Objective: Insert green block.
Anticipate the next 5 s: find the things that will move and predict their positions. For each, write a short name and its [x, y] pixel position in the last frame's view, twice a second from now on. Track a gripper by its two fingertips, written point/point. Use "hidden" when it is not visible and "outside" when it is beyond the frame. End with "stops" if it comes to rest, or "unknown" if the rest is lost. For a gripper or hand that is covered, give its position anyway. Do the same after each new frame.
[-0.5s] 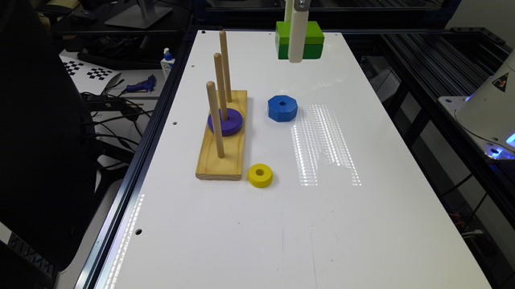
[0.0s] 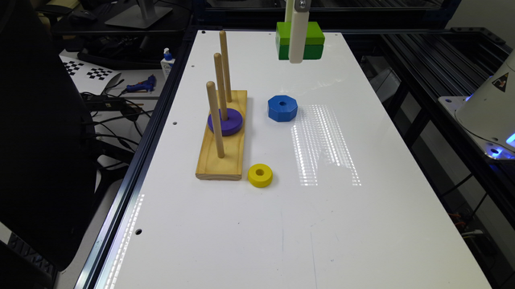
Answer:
green rectangular block: [300, 41] [299, 40] [297, 40] [287, 41] [266, 46] [244, 52] [229, 57] [224, 62] [218, 66] [217, 74] [217, 76]
white robot gripper: [295, 62]/[287, 39] [294, 61]/[286, 38] [292, 61]/[285, 37] [282, 62]/[277, 39] [260, 68]/[258, 43] [238, 73]/[239, 48] [222, 78]/[226, 52] [217, 84]/[223, 57] [212, 89]/[219, 61] [211, 98]/[219, 69] [211, 100]/[218, 71]

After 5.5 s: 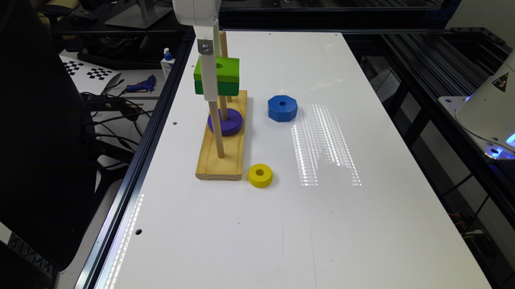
green rectangular block: [217, 76] [217, 76] [217, 76] [217, 75] [216, 73] [214, 71] [211, 71] [209, 73] [209, 80] [209, 80] [211, 85]
white robot gripper: [211, 100]/[218, 71] [211, 100]/[218, 71] [211, 100]/[218, 71] [211, 99]/[218, 70] [210, 96]/[217, 67] [209, 94]/[217, 65] [204, 94]/[213, 65] [201, 96]/[211, 68] [203, 104]/[212, 75] [203, 104]/[212, 75] [204, 108]/[212, 79]

